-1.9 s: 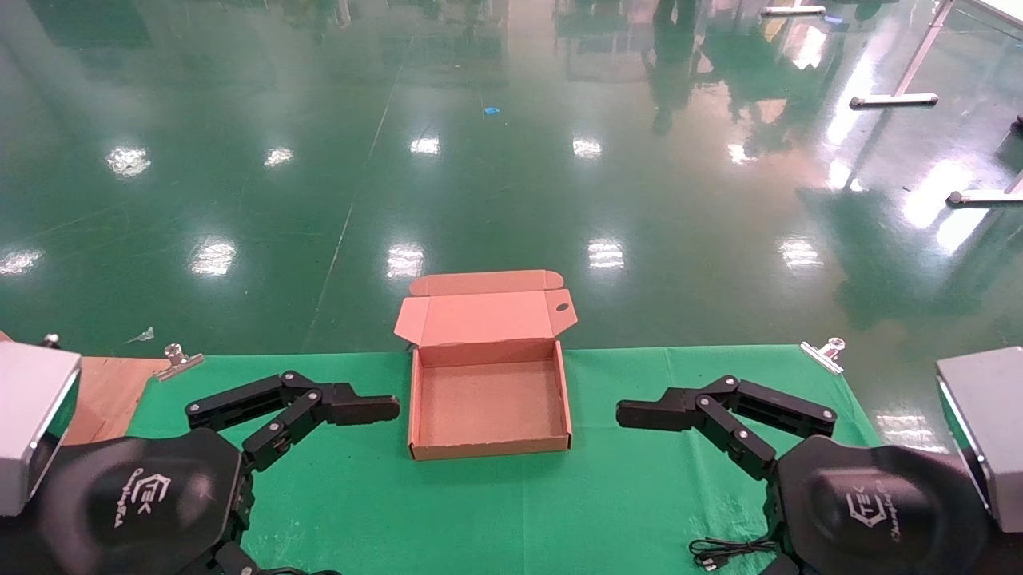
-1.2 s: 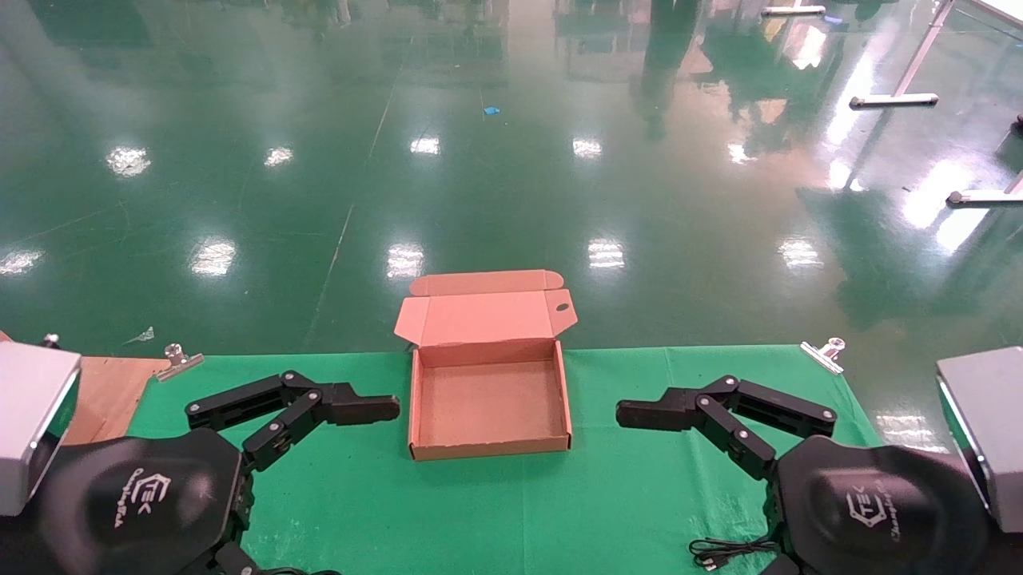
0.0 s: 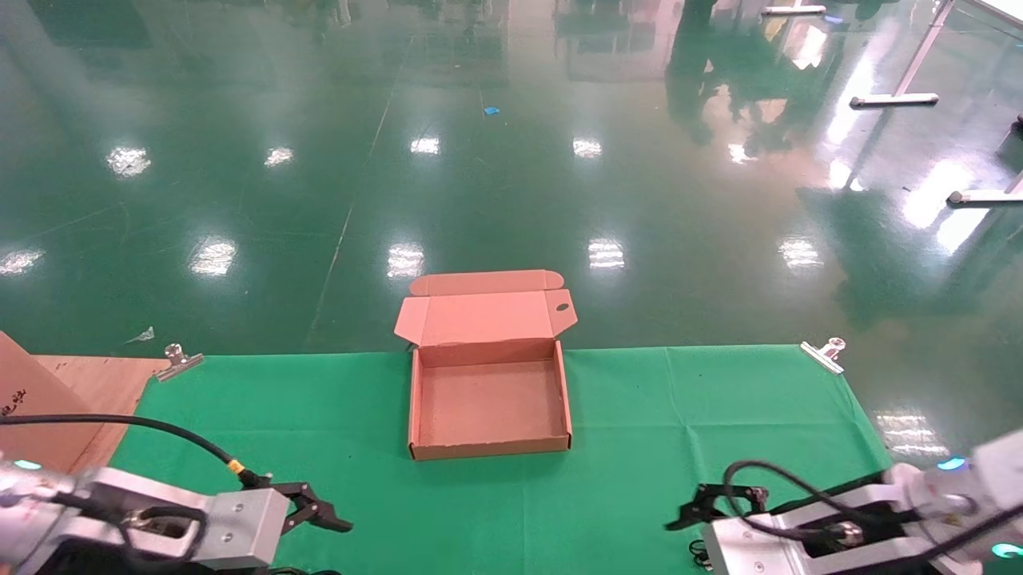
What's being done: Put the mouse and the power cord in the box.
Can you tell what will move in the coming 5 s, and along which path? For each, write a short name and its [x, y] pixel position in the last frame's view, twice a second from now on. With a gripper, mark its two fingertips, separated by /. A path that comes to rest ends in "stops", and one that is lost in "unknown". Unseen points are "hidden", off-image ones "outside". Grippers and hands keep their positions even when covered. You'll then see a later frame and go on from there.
black bundled power cord: [284, 573] [284, 573] [284, 573] [284, 573] [284, 573] [279, 573] [293, 517] [313, 445] [374, 325] [395, 308] [441, 339]
black wired mouse: [850, 548] [850, 548] [850, 548] [850, 548] [850, 548] [850, 548] [778, 496] [688, 431] [629, 365] [573, 353] [559, 351]
robot's left gripper: outside/[338, 539] outside/[280, 543] outside/[284, 558] outside/[280, 557] outside/[280, 567] outside outside/[274, 569] [296, 467]/[301, 451] [358, 339]/[363, 324] [378, 322]/[382, 306] [427, 338]/[432, 324]
robot's right gripper: outside/[685, 555] outside/[724, 538] outside/[715, 524] outside/[711, 521] outside/[717, 531] outside/[721, 550] [721, 549]/[717, 539] [680, 436]/[676, 427] [599, 335]/[595, 326] [554, 334]/[550, 325] [543, 336]/[539, 327]

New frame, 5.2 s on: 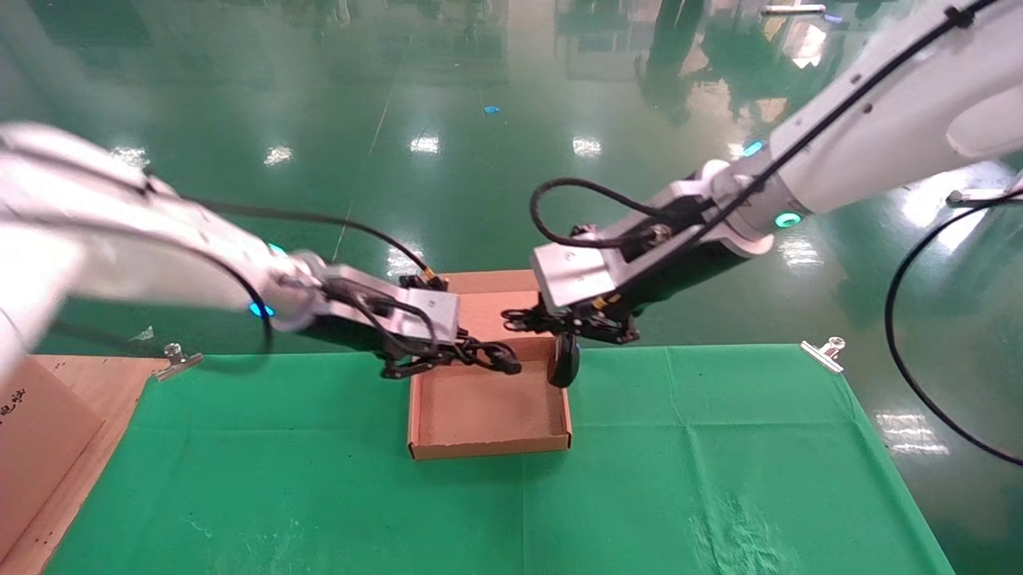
black bundled power cord: [464, 353] [484, 366] [491, 395] [494, 410] [496, 419] stops
black wired mouse: [558, 350] [600, 379] [608, 402] [577, 383] [541, 370] [508, 380] [518, 380] [531, 380] [545, 382] stops
robot's left gripper: [444, 331]/[446, 318] [481, 361]/[481, 349] [495, 395]/[495, 381] [491, 374]/[489, 345] [442, 384]/[438, 331] [383, 392]/[379, 328] [381, 394]/[377, 329] [382, 394]/[378, 329] [400, 402]/[392, 335] [426, 418]/[411, 343] [429, 443]/[412, 355]
robot's right gripper: [551, 338]/[548, 329] [579, 359]/[576, 350] [578, 373]/[575, 365] [551, 358]/[548, 349] [495, 313]/[492, 305] [481, 353]/[479, 346] [491, 365]/[489, 357] [494, 369]/[488, 350] [491, 408]/[483, 363] [475, 465]/[482, 395] [489, 488]/[507, 405]

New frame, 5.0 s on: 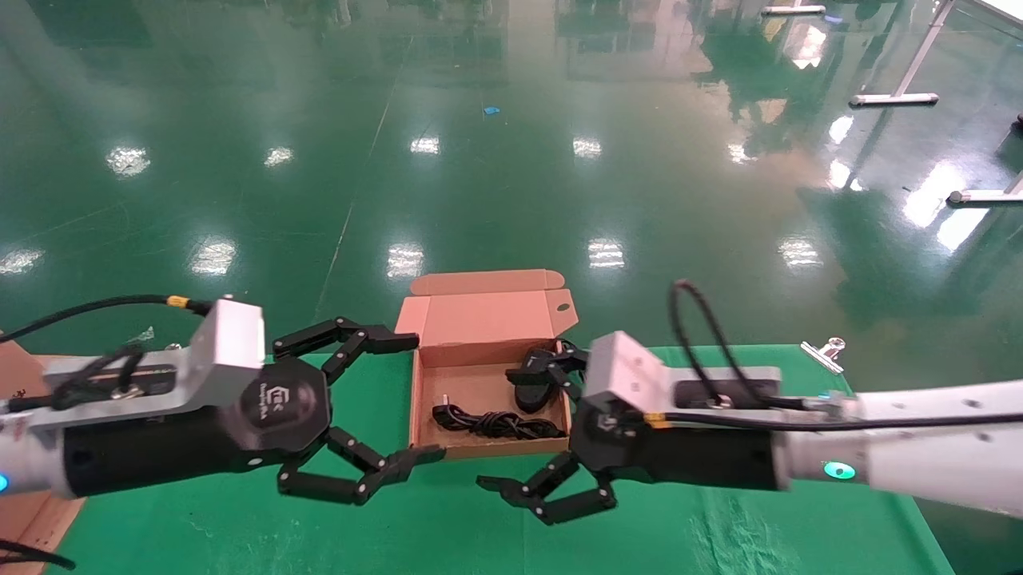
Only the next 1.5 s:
robot's left gripper: [429, 443]/[412, 355] [406, 505]/[398, 388] outside/[381, 429] outside/[381, 428]
robot's right gripper: [489, 488]/[507, 405] [553, 528]/[568, 418] outside/[632, 461] outside/[631, 460]

